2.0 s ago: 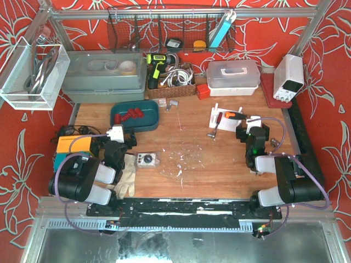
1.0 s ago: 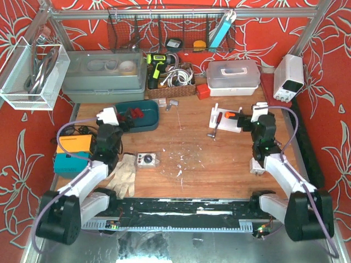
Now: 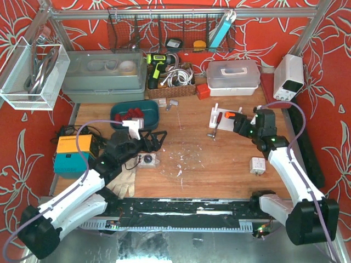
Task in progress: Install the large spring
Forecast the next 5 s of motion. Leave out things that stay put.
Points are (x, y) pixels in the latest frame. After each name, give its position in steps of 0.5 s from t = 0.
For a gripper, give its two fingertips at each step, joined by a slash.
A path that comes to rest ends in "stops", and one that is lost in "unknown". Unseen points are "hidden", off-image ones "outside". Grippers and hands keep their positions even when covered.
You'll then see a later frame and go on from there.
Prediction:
red-handled ratchet wrench: (216, 125) (216, 125) (216, 125) (216, 125) (216, 124) (218, 125) hidden hidden (192, 113) (189, 114) (189, 115)
robot's left gripper: (151, 130)/(165, 132) (157, 141)/(173, 146) (156, 136)/(172, 143) (154, 136)/(171, 143) stops
robot's right gripper: (235, 122)/(250, 128) (221, 130)/(228, 132) (217, 128)/(224, 130) (215, 127)/(220, 128) (215, 125)/(219, 126) (217, 128)/(222, 129) (219, 127)/(221, 127) (222, 119)/(225, 120) (201, 118)/(203, 118) (188, 118)/(190, 118) (185, 115)/(192, 114)

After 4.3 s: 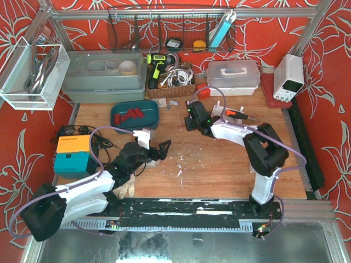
robot's left gripper: (153, 135)/(170, 141) (153, 135)/(170, 141) (154, 135)/(171, 142) (167, 142)/(182, 155) (169, 144)/(183, 157) (169, 144)/(183, 157) (168, 144)/(183, 156) (168, 143)/(183, 156) (163, 139)/(179, 150) stops
robot's right gripper: (190, 119)/(193, 118) (186, 117)/(191, 116) (188, 112)/(197, 110) (210, 111)/(221, 106) (224, 121)/(232, 111) (227, 117)/(232, 107) (228, 117)/(232, 108) (230, 116)/(232, 109) (234, 106)/(238, 100) (251, 100)/(258, 95) (253, 112)/(260, 108)

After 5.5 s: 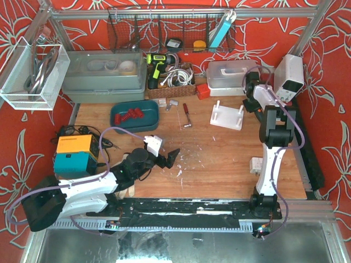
orange and black screwdriver: (263, 122) (266, 120) (268, 119) stops
large red spring: (126, 117) hidden hidden hidden hidden hidden hidden hidden hidden (142, 103) (162, 128)
robot's left gripper: (162, 139)/(179, 150) (158, 137)/(176, 147) (136, 123)/(152, 122) (130, 110)/(143, 109) (124, 103)/(135, 106) (123, 113)/(132, 116) (121, 116)/(131, 120) (123, 119)/(130, 121) (126, 118)/(131, 120) (129, 104)/(135, 106) (164, 123)/(169, 127)
robot's right gripper: (253, 111)/(261, 108) (251, 103)/(271, 100) (230, 107)/(250, 110) (201, 129)/(218, 126) (202, 133)/(220, 129) (202, 132)/(221, 128) (202, 133)/(221, 128) (202, 133)/(221, 128) (202, 132)/(221, 128) (202, 133)/(221, 128) (200, 134)/(218, 129)

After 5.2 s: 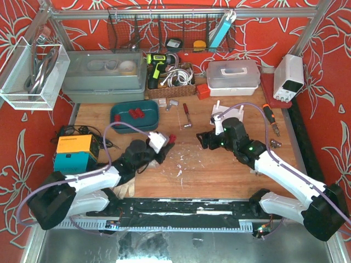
large red spring: (172, 139) (177, 153) (179, 153) (179, 153) hidden hidden hidden hidden hidden (241, 109) hidden
robot's left gripper: (170, 139)/(174, 143) (176, 151)/(180, 157) (177, 150)/(181, 156) (177, 150)/(181, 157) (166, 137)/(181, 153) (165, 133)/(183, 147) stops
robot's right gripper: (197, 135)/(213, 130) (184, 147)/(192, 143) (173, 155)/(179, 151) (173, 154)/(177, 152) (187, 141)/(192, 139) (225, 109)/(232, 109) (239, 103)/(245, 104) (243, 99)/(249, 101) (241, 102)/(247, 103) (239, 106)/(245, 107) (238, 102)/(249, 104)

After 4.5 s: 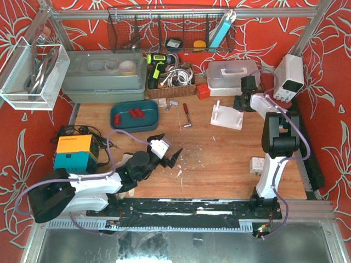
large red spring: (117, 119) (117, 119) (117, 119) (117, 119) hidden hidden hidden hidden hidden hidden (137, 109)
robot's left gripper: (165, 134)/(182, 149) (165, 135)/(182, 149) (157, 130)/(177, 141) (147, 119)/(163, 121) (125, 114)/(134, 113) (116, 115)/(124, 114) (113, 120)/(120, 119) (116, 120)/(123, 119) (118, 118)/(124, 117) (120, 113)/(126, 111) (131, 110)/(137, 109)
robot's right gripper: (239, 106)/(245, 107) (238, 102)/(249, 105) (224, 107)/(238, 110) (202, 134)/(220, 131) (200, 140)/(219, 135) (199, 140)/(217, 135) (198, 141)/(217, 135) (199, 140)/(218, 134) (199, 140)/(218, 134) stops

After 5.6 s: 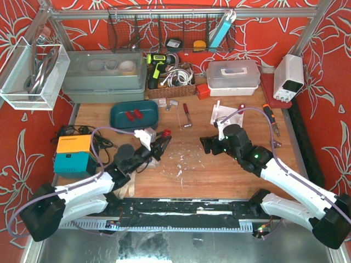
large red spring: (166, 134) (176, 153) (176, 153) (177, 152) hidden hidden hidden hidden hidden hidden hidden
robot's left gripper: (166, 133)/(171, 137) (177, 150)/(181, 156) (176, 149)/(181, 155) (176, 149)/(180, 155) (175, 148)/(180, 155) (162, 134)/(180, 149) (166, 133)/(184, 147) (170, 136)/(186, 151) (176, 139)/(190, 157) stops
robot's right gripper: (201, 138)/(220, 133) (184, 143)/(194, 138) (174, 146)/(183, 142) (172, 151)/(179, 148) (172, 153)/(176, 151) (184, 136)/(189, 133) (213, 106)/(219, 105) (219, 96)/(225, 95) stops

